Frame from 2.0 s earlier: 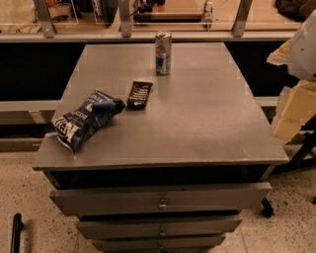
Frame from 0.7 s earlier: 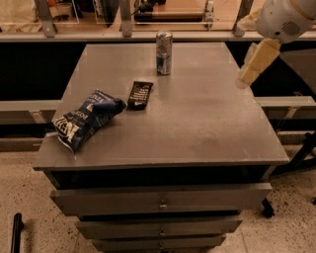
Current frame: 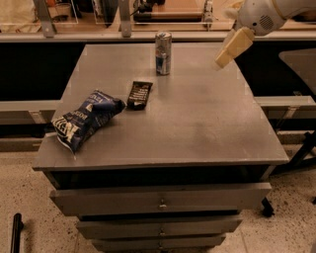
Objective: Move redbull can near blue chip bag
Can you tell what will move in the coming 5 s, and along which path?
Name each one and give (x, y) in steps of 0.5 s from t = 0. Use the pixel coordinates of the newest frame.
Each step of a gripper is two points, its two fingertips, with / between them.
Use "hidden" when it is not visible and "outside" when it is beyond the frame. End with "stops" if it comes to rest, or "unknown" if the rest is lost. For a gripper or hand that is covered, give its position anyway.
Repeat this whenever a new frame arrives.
robot gripper: (215, 67)/(225, 12) (212, 67)/(224, 12) (201, 65)/(221, 14) (188, 66)/(217, 23) (176, 63)/(211, 28) (168, 56)/(209, 27) (167, 53)/(209, 25) (164, 52)/(205, 25) (155, 52)/(193, 25) (147, 53)/(182, 26) (143, 53)/(177, 26)

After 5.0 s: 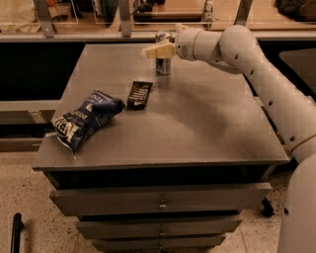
Red Bull can: (163, 53) (163, 53) (162, 53) (161, 44) (158, 40) (158, 42) (164, 53) (160, 71) (148, 78) (133, 88) (124, 97)
robot gripper: (143, 53)/(177, 26) (145, 47)/(164, 31) (147, 43)/(159, 32) (146, 33)/(157, 22) (142, 27)/(154, 15) (141, 28)/(153, 15) (146, 41)/(159, 26) (140, 57)/(154, 41) (126, 64)/(141, 48) (110, 76)/(125, 58) (101, 86)/(115, 67)

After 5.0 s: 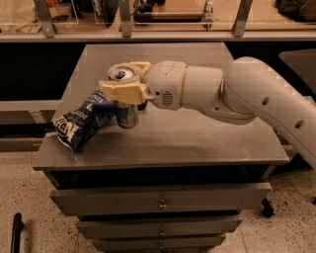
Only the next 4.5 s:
Red Bull can: (124, 97) (117, 106) (113, 111) (115, 116) stops
robot gripper: (101, 86)/(115, 67) (93, 97)/(106, 76) (89, 103)/(101, 82) (92, 109)/(104, 87) (93, 116)/(110, 85) (91, 124)/(118, 78) (90, 132)/(125, 72) (102, 127)/(139, 64) (131, 115)/(172, 55) (151, 106)/(194, 49)

